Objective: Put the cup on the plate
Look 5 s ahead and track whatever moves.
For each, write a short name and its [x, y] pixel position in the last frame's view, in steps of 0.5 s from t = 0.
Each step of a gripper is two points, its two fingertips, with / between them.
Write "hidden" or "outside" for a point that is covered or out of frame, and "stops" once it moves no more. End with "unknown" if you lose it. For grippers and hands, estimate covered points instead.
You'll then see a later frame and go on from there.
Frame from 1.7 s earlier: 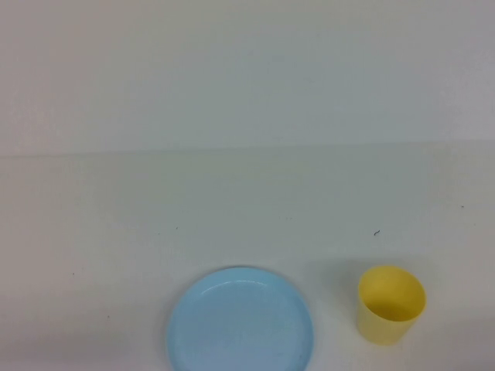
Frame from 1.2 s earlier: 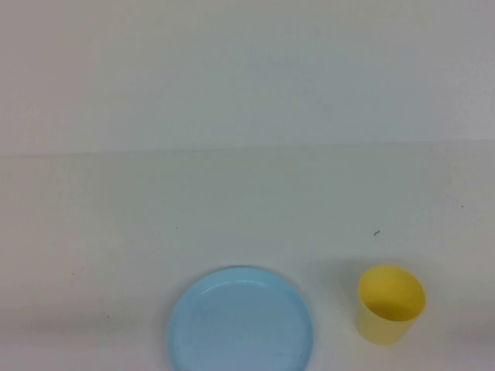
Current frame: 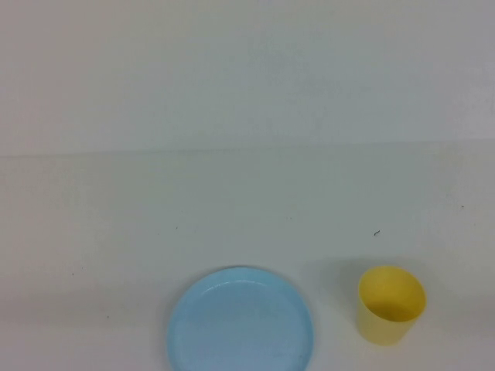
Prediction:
light blue plate: [241, 331] [241, 331] [241, 331] [241, 331] [241, 331] [241, 331] [241, 331] [241, 335] [275, 313] [284, 315] [284, 315]
robot's left gripper: outside outside [64, 340]/[68, 340] [112, 315]/[139, 321] [162, 300]/[185, 310] [161, 301]/[186, 311] [168, 301]/[191, 308] [181, 317]/[183, 318] [233, 266]/[233, 266] [224, 259]/[247, 271] [220, 161]/[221, 162]
robot's right gripper: outside outside outside outside outside outside outside outside outside outside [464, 261]/[484, 252]

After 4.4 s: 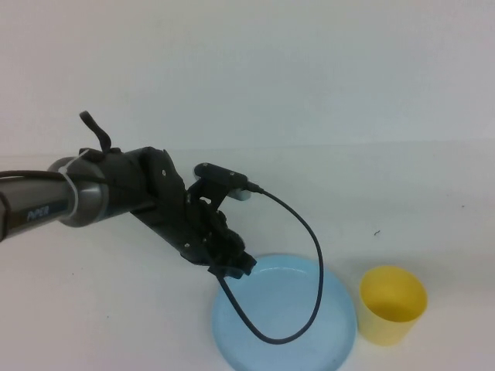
yellow cup: [391, 305] [391, 305] [391, 305] [399, 301] [340, 243] [306, 276] [286, 295] stops
robot's left gripper: [228, 265]/[242, 273] [224, 170]/[227, 172] [149, 211]/[150, 211] [129, 255]/[129, 255] [52, 238]/[52, 238] outside outside outside outside outside outside
robot's right gripper: outside [483, 266]/outside [404, 280]/[433, 264] [411, 296]/[418, 293] [351, 232]/[353, 231] [299, 275]/[301, 273] [292, 288]/[306, 278] [277, 249]/[302, 233] [338, 141]/[359, 124] outside outside

